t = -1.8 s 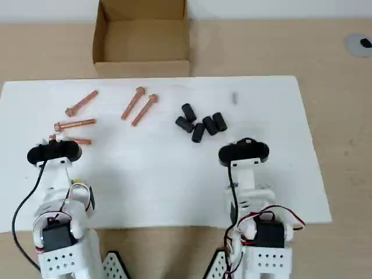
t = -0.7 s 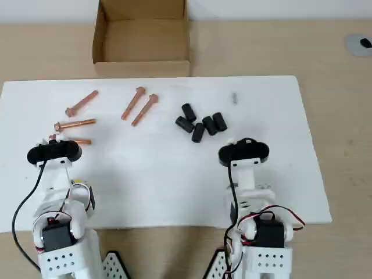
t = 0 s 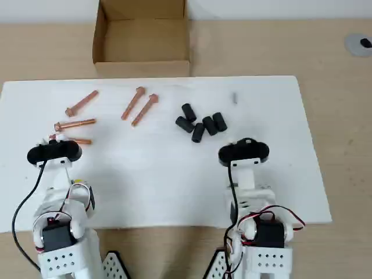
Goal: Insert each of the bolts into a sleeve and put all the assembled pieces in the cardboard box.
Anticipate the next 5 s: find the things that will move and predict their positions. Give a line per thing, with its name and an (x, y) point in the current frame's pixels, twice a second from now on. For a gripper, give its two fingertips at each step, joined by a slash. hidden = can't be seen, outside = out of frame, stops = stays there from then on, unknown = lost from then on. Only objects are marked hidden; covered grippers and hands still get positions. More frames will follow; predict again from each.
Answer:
left gripper: (69, 178)/(73, 178) (69, 178)/(73, 178) (69, 178)/(73, 178) (65, 169)/(70, 170) (59, 132)/(65, 132) (96, 119)/(105, 120) (113, 107)/(125, 110) (122, 99)/(137, 103) (124, 100)/(139, 104) (126, 101)/(140, 105) (128, 102)/(138, 106)
right gripper: (239, 178)/(245, 177) (239, 178)/(245, 177) (239, 178)/(245, 177) (239, 174)/(245, 173) (260, 143)/(266, 143) (277, 112)/(283, 112) (283, 106)/(289, 107) (287, 103)/(293, 103) stops

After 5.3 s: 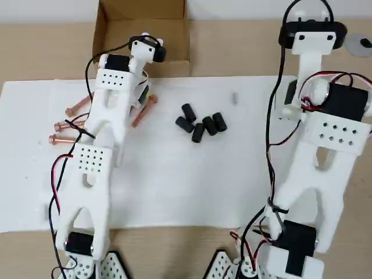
copper bolt: hidden hidden hidden hidden (76, 125) (88, 122) stops
black sleeve: (185, 124) (185, 124) (185, 124) (185, 124) (185, 124) (185, 124) (185, 124) (185, 124) (185, 124) (183, 127) (175, 134)
left gripper: (128, 103)/(136, 108) (127, 94)/(133, 98) (120, 78)/(127, 80) (102, 90)/(110, 91) (72, 130)/(80, 128) (85, 126)/(92, 126) stops
right gripper: (287, 103)/(293, 103) (289, 110)/(296, 110) (271, 117)/(279, 116) (236, 120)/(246, 117) (218, 117)/(233, 112) (219, 118)/(234, 113) (218, 120)/(234, 113) (217, 122)/(233, 115) (216, 123)/(232, 115) (214, 123)/(229, 115) (214, 123)/(227, 115)

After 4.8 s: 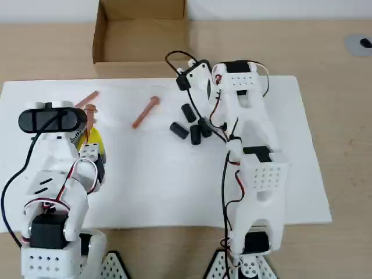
copper bolt: (90, 124) (90, 124) (95, 126) (103, 123) (112, 119) (111, 129) (94, 125) (106, 144) (116, 169) stops
black sleeve: (220, 122) (225, 121) hidden hidden (183, 133) (165, 143) (163, 142) (189, 125) (191, 121) (192, 123) (192, 125)
black sleeve: (179, 130) (170, 140) stops
left gripper: (86, 128)/(93, 127) (87, 128)/(94, 127) (91, 130)/(98, 129) (99, 128)/(106, 128) (107, 125)/(115, 127) (105, 134)/(113, 136) (90, 130)/(97, 130) (104, 145)/(112, 146) (112, 167)/(123, 168) (110, 161)/(124, 162) (105, 154)/(123, 154)
right gripper: (212, 124)/(226, 115) (218, 123)/(229, 116) (225, 98)/(237, 92) (204, 112)/(216, 104) (175, 137)/(189, 126) (158, 147)/(170, 136) (156, 144)/(168, 134) (182, 126)/(196, 118) (183, 122)/(198, 114) (183, 124)/(198, 116) (184, 126)/(199, 118)

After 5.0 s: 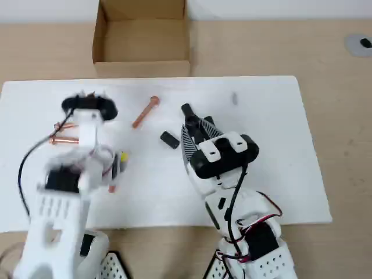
copper bolt: (115, 171) (115, 171) (115, 172) (116, 172) (120, 171) (112, 157) (93, 150) (97, 142) (108, 139) (112, 140) (117, 140)
black sleeve: (192, 125) (192, 125) (192, 125) (192, 127) (192, 128) (192, 128) (188, 125) (162, 142) (143, 157) (140, 160) (137, 163)
left gripper: (105, 154)/(123, 154) (106, 156)/(125, 156) (107, 157)/(126, 158) (110, 157)/(126, 159) (116, 157)/(126, 158) (110, 142)/(118, 143) (87, 138)/(100, 138) (86, 133)/(101, 132) (95, 130)/(110, 130) (99, 131)/(114, 130) (103, 132)/(118, 131)
right gripper: (184, 126)/(199, 118) (184, 126)/(199, 118) (184, 126)/(199, 118) (184, 128)/(199, 120) (184, 128)/(199, 121) (184, 128)/(199, 121) (180, 125)/(195, 118) (154, 144)/(167, 134) (136, 160)/(148, 148) (133, 163)/(145, 151) (130, 167)/(142, 153)

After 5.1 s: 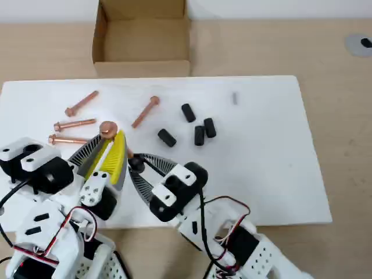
copper bolt: (117, 140) (118, 141) (123, 145) (126, 146) (124, 142) (128, 147) (139, 155) (162, 144) (184, 80) (171, 19) hidden
black sleeve: (137, 164) (137, 164) (137, 165) (137, 165) (138, 165) (139, 164) (142, 160) (162, 143) (182, 78) (170, 19) hidden
left gripper: (104, 133)/(119, 131) (105, 133)/(120, 132) (109, 136)/(124, 135) (114, 137)/(128, 137) (110, 132)/(124, 132) (116, 137)/(129, 137) (123, 140)/(139, 143) (89, 139)/(114, 139) (57, 143)/(83, 139) (60, 162)/(85, 159) (64, 170)/(90, 168)
right gripper: (129, 167)/(141, 154) (129, 168)/(141, 154) (130, 169)/(141, 155) (130, 169)/(141, 155) (130, 169)/(142, 155) (132, 168)/(143, 154) (136, 164)/(147, 149) (155, 145)/(167, 134) (173, 79)/(189, 73) (162, 24)/(176, 19) (165, 36)/(177, 33)

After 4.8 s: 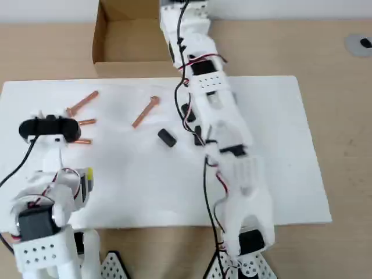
copper bolt: (70, 140) (70, 140) (70, 140) (70, 140) (70, 140) (70, 139) (57, 126) (37, 111) (46, 136) (62, 166) (64, 160)
left gripper: (63, 170)/(89, 168) (65, 169)/(91, 168) (59, 153)/(74, 161) (53, 138)/(58, 153) (52, 128)/(50, 149) (57, 129)/(55, 146) (51, 120)/(47, 128) (34, 104)/(34, 106) (38, 126)/(46, 123) (54, 158)/(64, 155) (56, 156)/(70, 153)
right gripper: (167, 27)/(178, 24) (163, 49)/(176, 45) (164, 51)/(177, 46) (165, 53)/(179, 48) (166, 55)/(180, 49) (166, 55)/(180, 50) (167, 53)/(182, 48) (171, 54)/(188, 50) (176, 63)/(193, 58) stops

